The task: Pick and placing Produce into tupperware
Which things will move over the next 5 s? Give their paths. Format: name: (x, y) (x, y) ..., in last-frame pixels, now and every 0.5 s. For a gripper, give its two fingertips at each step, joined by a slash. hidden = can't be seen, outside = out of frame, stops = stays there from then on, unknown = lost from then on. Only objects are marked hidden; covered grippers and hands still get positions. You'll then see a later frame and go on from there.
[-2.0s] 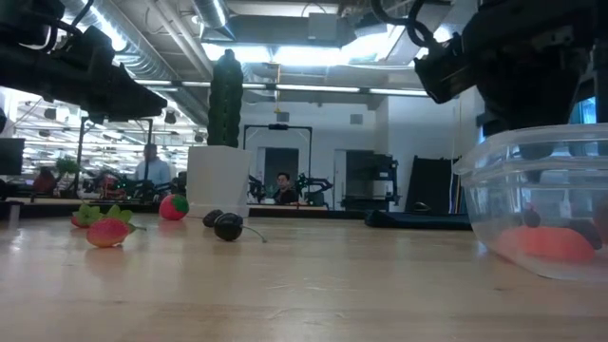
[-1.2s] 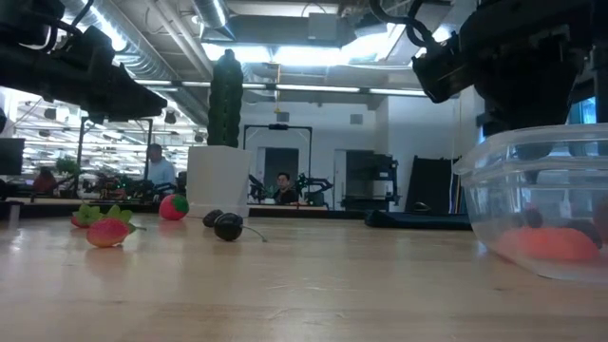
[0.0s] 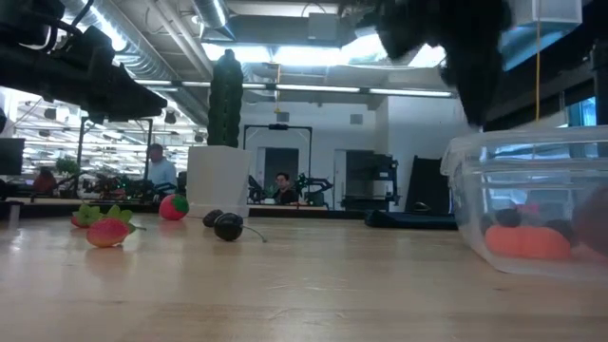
robot's left gripper: (161, 113)/(166, 106) (161, 113)/(166, 106) (161, 113)/(166, 106) (161, 113)/(166, 105) (161, 113)/(166, 105) (161, 113)/(166, 105) (161, 113)/(166, 105) (165, 108)/(166, 96) (172, 69)/(168, 57) (204, 67)/(200, 60) (242, 100)/(237, 95)
robot's right gripper: (466, 115)/(469, 132) (368, 22)/(367, 31) (386, 30)/(385, 38) (429, 93)/(427, 96) (443, 100)/(443, 101) (445, 103)/(444, 105) (446, 101)/(447, 102) (447, 112)/(447, 113) (447, 116)/(447, 116) stops

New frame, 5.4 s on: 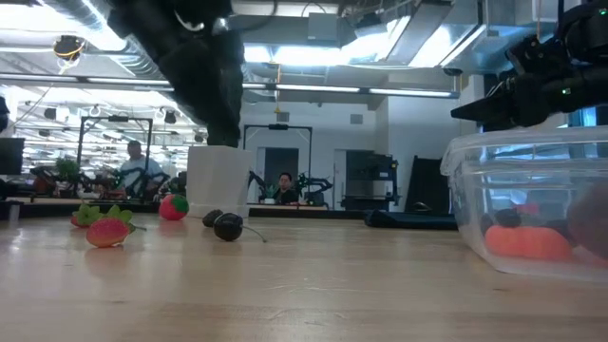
toy blackberry: (214, 219) (214, 219) (214, 219) (214, 219) (214, 219) (213, 219) (210, 219) (202, 219) (203, 216) (218, 200) (307, 110)
robot's left gripper: (239, 140)/(237, 134) (226, 165)/(229, 159) (216, 193)/(221, 191) (209, 216)/(214, 218) (211, 222)/(215, 225) (215, 225)/(218, 228) (221, 222)/(223, 223) (211, 225)/(212, 227) (204, 227)/(205, 228) (203, 226)/(203, 226) (324, 106)/(321, 96)

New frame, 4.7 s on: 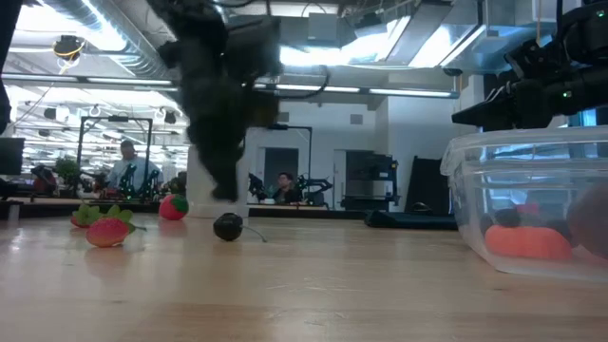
toy blackberry: (224, 193) (363, 54) hidden hidden hidden hidden hidden hidden hidden hidden hidden
orange toy produce: (528, 241) (528, 241) (528, 241) (528, 241) (531, 243) (539, 249) stops
robot's left gripper: (235, 200)/(234, 196) (375, 50)/(371, 40) (471, 42)/(471, 32) (538, 113)/(541, 104) (535, 130)/(541, 115) (404, 145)/(404, 131) (275, 167)/(263, 161) (232, 206)/(219, 203) (238, 208)/(216, 202) (245, 206)/(224, 204) (239, 239)/(216, 244)

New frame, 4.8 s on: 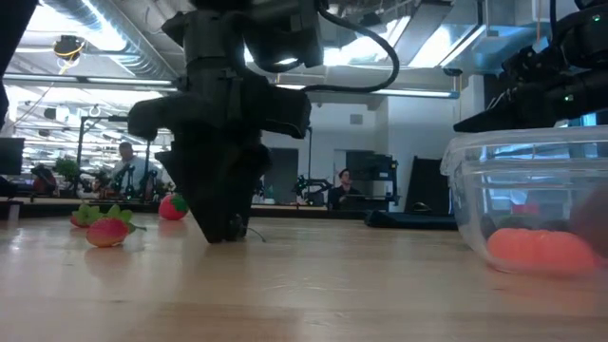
dark cherry with stem: (228, 227) (228, 224) (229, 221) (229, 219) (360, 135) (447, 68) hidden hidden hidden hidden hidden
robot's left gripper: (240, 236)/(217, 240) (237, 239)/(219, 244) (234, 241)/(223, 244) (235, 230)/(224, 231) (365, 145)/(363, 142) (473, 69)/(476, 65) (500, 141)/(506, 139) (437, 142)/(438, 144) (302, 145)/(294, 140) (193, 186)/(182, 189) (132, 188)/(135, 190)

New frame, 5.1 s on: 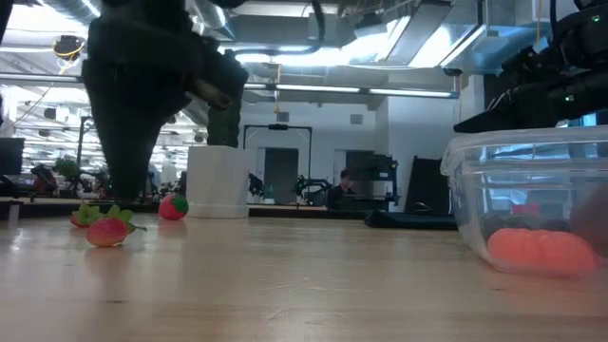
pink-red toy strawberry: (108, 230) (108, 230) (108, 230) (110, 230) (130, 223) (218, 198) (368, 125) (469, 108) (497, 175) hidden hidden
robot's left gripper: (124, 193)/(128, 198) (106, 237)/(110, 247) (102, 243)/(105, 252) (105, 244)/(108, 251) (103, 245)/(104, 248) (213, 211)/(213, 207) (419, 81)/(422, 73) (484, 120)/(489, 115) (491, 136)/(499, 127) (409, 152)/(410, 143) (242, 148)/(237, 142)

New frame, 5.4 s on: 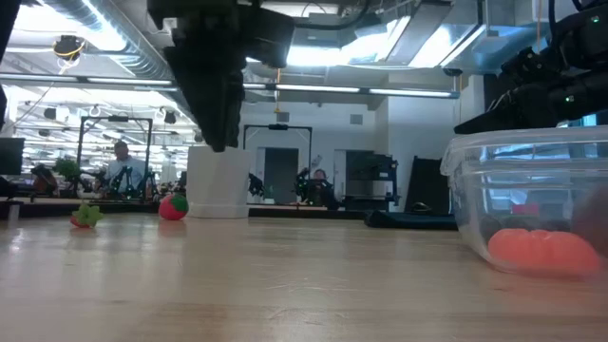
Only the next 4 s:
robot's left gripper: (220, 151)/(213, 142) (177, 152)/(162, 146) (125, 149)/(124, 149) (81, 195)/(99, 203) (78, 217)/(92, 222) (78, 224)/(89, 229) (87, 223)/(98, 228) (85, 224)/(95, 228) (89, 225)/(97, 228)

